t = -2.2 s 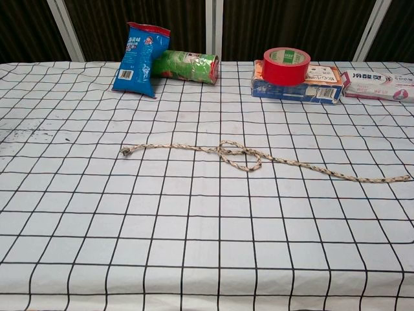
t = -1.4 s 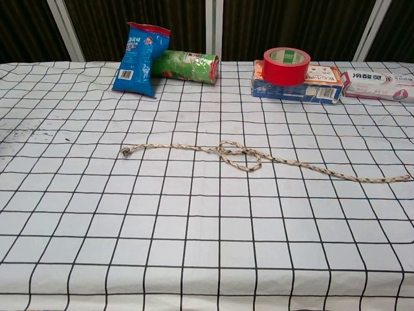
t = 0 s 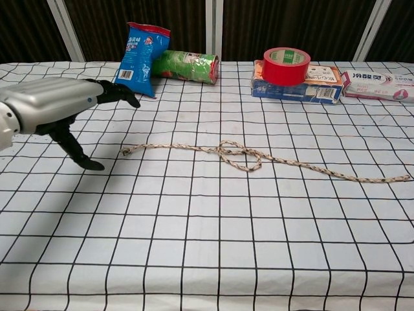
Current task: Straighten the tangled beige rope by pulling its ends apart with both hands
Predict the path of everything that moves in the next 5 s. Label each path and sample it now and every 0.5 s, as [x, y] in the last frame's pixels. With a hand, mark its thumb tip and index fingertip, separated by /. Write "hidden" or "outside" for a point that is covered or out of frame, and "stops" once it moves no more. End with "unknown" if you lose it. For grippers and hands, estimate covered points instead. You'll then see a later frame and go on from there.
left robot hand: [103, 168]/[138, 106] [120, 166]/[148, 121] [135, 152]/[151, 125] [141, 157]/[152, 135] [141, 154]/[147, 141] [141, 151]/[145, 143] [141, 148]/[144, 143] [141, 144]/[143, 140] stops
right robot hand: outside outside outside outside outside outside outside outside outside [409, 174]/[384, 135] [395, 184]/[375, 154]

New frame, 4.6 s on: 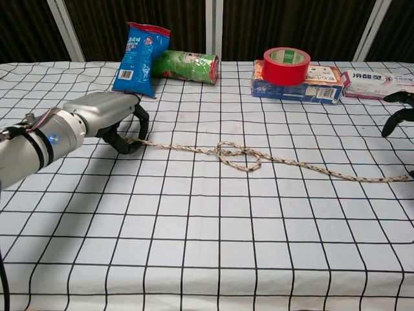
left robot hand: [140, 143]/[142, 139] [140, 144]/[142, 140] [144, 145]/[145, 141] [144, 146]/[145, 141] [144, 146]/[145, 141] [145, 146]/[146, 142] [144, 146]/[146, 142] [141, 145]/[142, 141] [131, 140]/[133, 135] [118, 132]/[119, 127] [95, 126]/[96, 122]
right robot hand: [409, 174]/[384, 135] [391, 187]/[373, 159] [388, 185]/[377, 167] [386, 187]/[380, 172] [382, 182]/[379, 173] [381, 181]/[379, 175] [382, 181]/[382, 177] [387, 175]/[389, 170] [399, 173]/[401, 167] [410, 171]/[412, 165] outside

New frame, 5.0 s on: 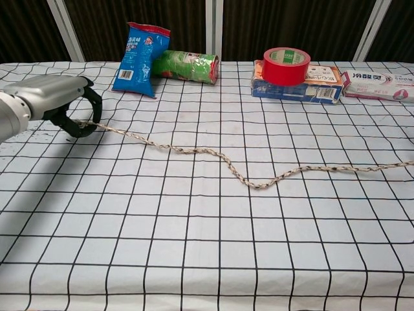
beige braided rope: [254, 161] [249, 155] [248, 154] [247, 154] [247, 158] stops
left robot hand: [95, 126]/[96, 122] [72, 125]/[72, 121] [70, 128]/[71, 124] [68, 131]/[69, 127] [69, 137]/[70, 132] [68, 140]/[73, 135] [65, 132]/[69, 117] [52, 104]/[57, 65] [42, 97]/[47, 51] outside outside

